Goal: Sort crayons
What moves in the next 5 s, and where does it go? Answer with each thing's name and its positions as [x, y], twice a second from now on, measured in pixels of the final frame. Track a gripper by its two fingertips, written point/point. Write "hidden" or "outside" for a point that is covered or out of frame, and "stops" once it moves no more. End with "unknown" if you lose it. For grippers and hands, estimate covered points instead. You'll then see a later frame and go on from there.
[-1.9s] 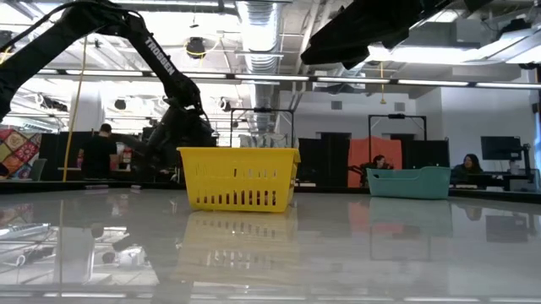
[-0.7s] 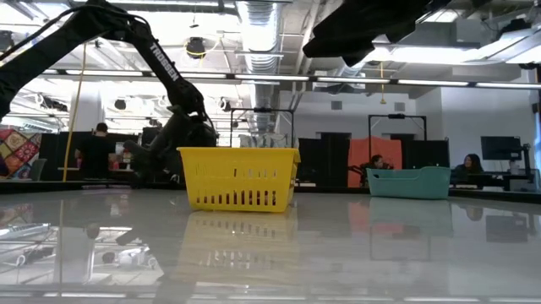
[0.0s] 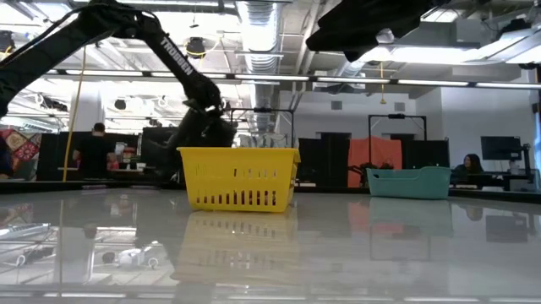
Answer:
purple crayon: [95, 187] [95, 187] [95, 187] [95, 187] [95, 187] [95, 187] [90, 188] [72, 188] [82, 189] [93, 190] [104, 191]
pinkish purple crayon: [142, 187] [161, 183] [138, 182] [130, 187] [128, 187] [125, 187] [123, 187] [121, 187] [122, 188] [132, 188] [135, 188]
left gripper: [153, 184]/[161, 185] [169, 182]/[175, 182] [144, 178]/[150, 179] [142, 180]/[150, 182] [145, 178]/[152, 180] [145, 180]/[151, 182] [137, 187]/[144, 187] [137, 187]/[144, 187] [140, 187]/[147, 187] [154, 186]/[161, 186] [172, 175]/[178, 176]
right gripper: [306, 41]/[309, 49] [318, 30]/[322, 37] [319, 42]/[323, 50] [316, 49]/[320, 57] [319, 46]/[322, 53] [310, 53]/[314, 61] [309, 50]/[314, 58] [306, 44]/[311, 52] [311, 44]/[315, 53] [320, 34]/[325, 42] [315, 38]/[319, 46]

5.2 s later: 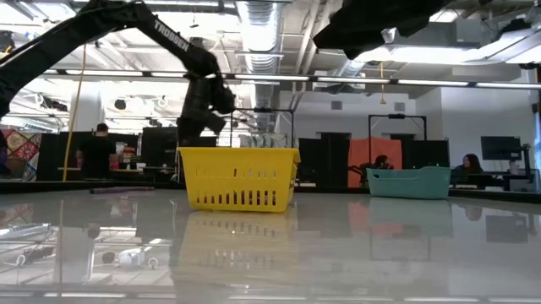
purple crayon: [109, 191] [119, 191] [128, 191] [136, 192] [142, 192] stops
left gripper: [179, 171]/[184, 171] [207, 139]/[211, 139] [200, 99]/[204, 98] [178, 56]/[182, 55] outside outside outside outside outside outside outside
right gripper: [313, 40]/[317, 47] [354, 60]/[359, 68] [406, 65]/[412, 73] [442, 52]/[447, 59] [441, 35]/[446, 42] [446, 19]/[451, 26] [451, 18]/[456, 24] [451, 17]/[456, 23] [451, 16]/[456, 22] [452, 15]/[458, 21] [457, 13]/[462, 19]

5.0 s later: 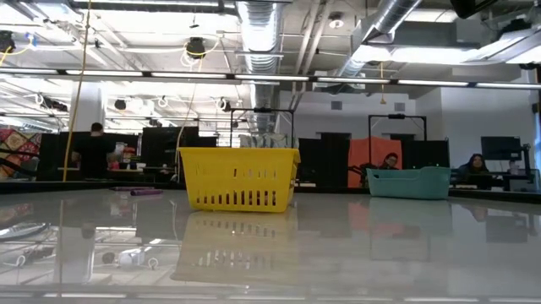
left gripper: outside outside [156, 105]/[160, 104] [153, 159]/[158, 159] [141, 181]/[150, 180] [138, 187]/[147, 186] [144, 186]/[150, 186] [177, 164]/[182, 164] [217, 137]/[221, 137] [237, 121]/[241, 121] [243, 136]/[248, 135]
right gripper: [457, 13]/[462, 19] [457, 14]/[462, 19] [462, 14]/[468, 19] [465, 40]/[489, 42] [441, 57]/[451, 63] [423, 66]/[430, 74] [424, 70]/[430, 77] outside outside outside outside

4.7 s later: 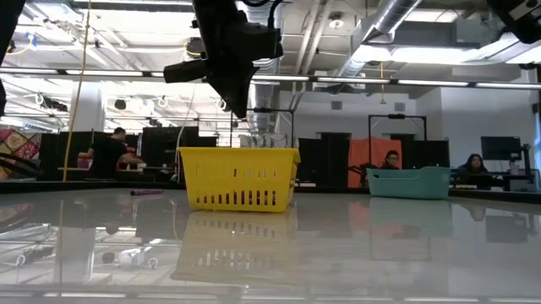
pinkish purple crayon: hidden [319, 196] [338, 195] [338, 194] [344, 194] [357, 194] [350, 194] [346, 194] [330, 166] hidden hidden
left gripper: [239, 118]/[244, 118] [245, 147]/[251, 146] [220, 125]/[226, 125] [209, 80]/[214, 79] [203, 68]/[207, 67] [202, 67]/[206, 65] [202, 65]/[206, 64] [197, 66]/[201, 65] [167, 66]/[175, 69] [152, 87]/[163, 90] [151, 123]/[163, 123]
right gripper: outside [408, 93]/[413, 99] [361, 147]/[367, 151] [348, 189]/[357, 190] [341, 191]/[352, 193] [344, 191]/[361, 188] [343, 194]/[351, 194] [344, 195]/[349, 195] [328, 166]/[334, 168] [306, 150]/[316, 154] [285, 147]/[298, 152]

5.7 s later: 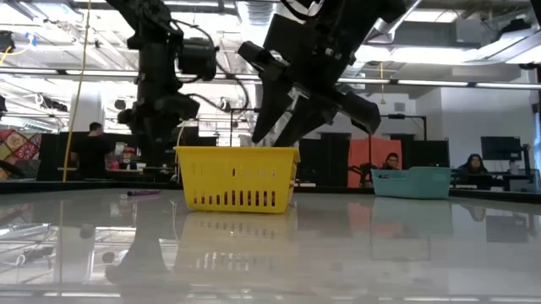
purple crayon: [144, 193] [133, 193] [135, 192] [176, 165] [230, 130] [254, 131] hidden hidden hidden hidden hidden
left gripper: [150, 173]/[163, 168] [138, 185]/[152, 187] [139, 191]/[149, 195] [179, 166]/[183, 168] [229, 132]/[235, 132] [250, 136]/[257, 134] outside outside outside outside [123, 67]/[123, 72]
right gripper: [254, 142]/[274, 149] [265, 79]/[284, 91] [280, 55]/[300, 71] [317, 59]/[343, 74] [375, 60]/[410, 71] [412, 63]/[449, 71] outside outside outside outside [445, 27]/[448, 31]

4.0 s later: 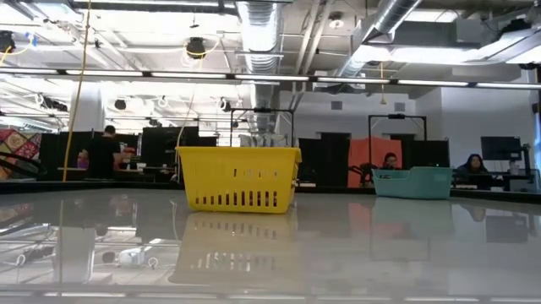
left gripper: outside outside [123, 67]/[123, 72] [128, 79]/[128, 84] [131, 83]/[131, 88] stops
right gripper: outside outside [445, 27]/[448, 31] [434, 74]/[434, 80] [426, 87]/[427, 95] stops

